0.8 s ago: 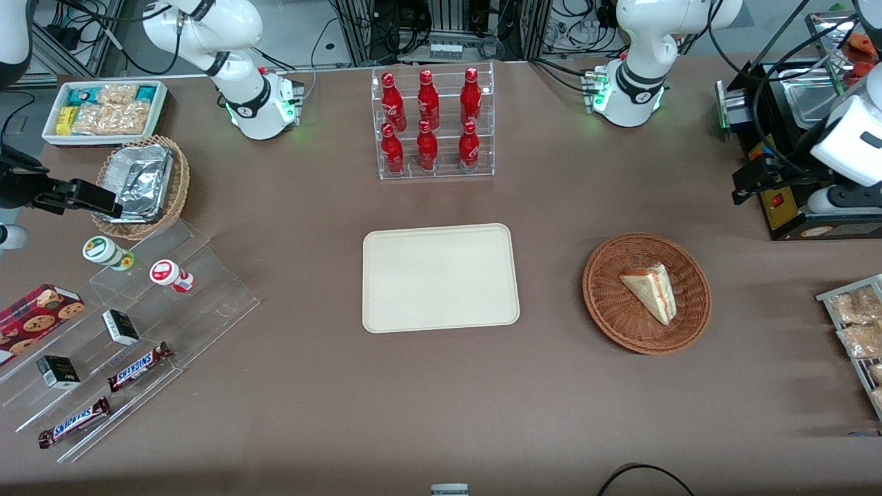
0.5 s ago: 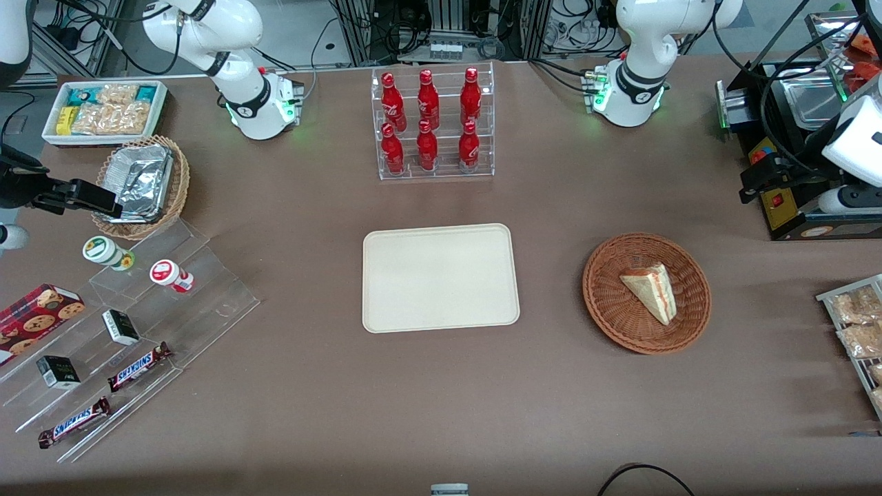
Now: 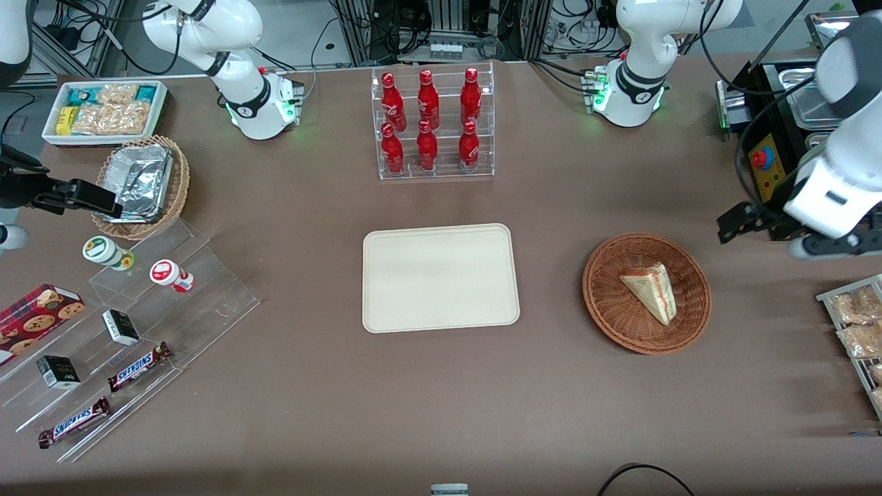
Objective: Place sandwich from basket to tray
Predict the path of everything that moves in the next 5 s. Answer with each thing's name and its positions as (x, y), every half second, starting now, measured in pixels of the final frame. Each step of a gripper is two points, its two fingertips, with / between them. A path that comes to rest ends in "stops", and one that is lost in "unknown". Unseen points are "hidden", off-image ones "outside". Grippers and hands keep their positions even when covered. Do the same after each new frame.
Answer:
triangular sandwich: (652, 292) (652, 292) (652, 292) (652, 292) (653, 292) (657, 290) (631, 277) (553, 271) (493, 271) (450, 275) (442, 275)
gripper: (724, 237)/(777, 233) (685, 273)/(724, 258) (656, 274)/(689, 257) (644, 282)/(675, 265) (638, 286)/(666, 270) (652, 281)/(662, 275) (641, 260)/(648, 258) (540, 244)/(548, 243) (471, 248)/(478, 248) (445, 258)/(451, 258) (441, 260)/(447, 260)

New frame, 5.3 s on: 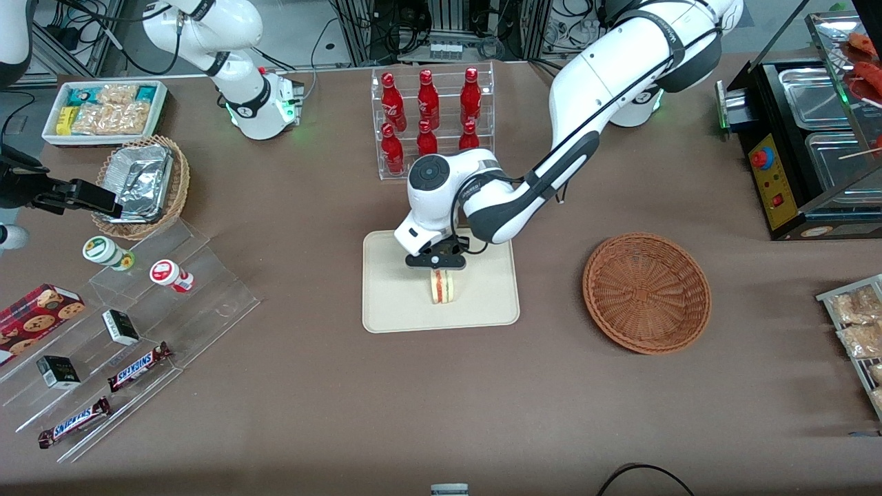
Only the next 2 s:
gripper: (439, 259)/(446, 259) (422, 264)/(455, 263) (471, 263)/(515, 250) (550, 268)/(598, 252) (659, 251)/(712, 242)

